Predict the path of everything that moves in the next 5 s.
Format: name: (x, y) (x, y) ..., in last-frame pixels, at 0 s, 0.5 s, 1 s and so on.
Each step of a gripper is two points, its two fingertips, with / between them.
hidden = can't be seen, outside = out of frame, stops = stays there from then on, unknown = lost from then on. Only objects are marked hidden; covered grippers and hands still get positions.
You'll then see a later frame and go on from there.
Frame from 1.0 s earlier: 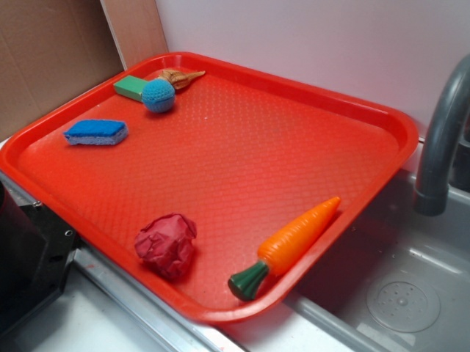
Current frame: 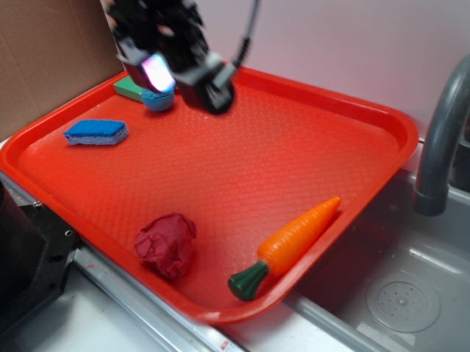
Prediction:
orange toy carrot: (287, 246) (287, 246) (287, 246) (284, 244) (267, 235) (262, 230) (252, 212) (197, 142) (114, 38) (84, 42) (99, 38)
robot's right gripper: (178, 99)/(223, 115) (195, 117)/(240, 134) (243, 161)/(289, 186) (299, 212)/(344, 248) (264, 225)/(304, 264) (251, 226)/(285, 263) (254, 226)/(276, 255) (212, 112)/(240, 138) (118, 43)/(155, 61) (83, 51)/(119, 58) (126, 43)/(154, 44)

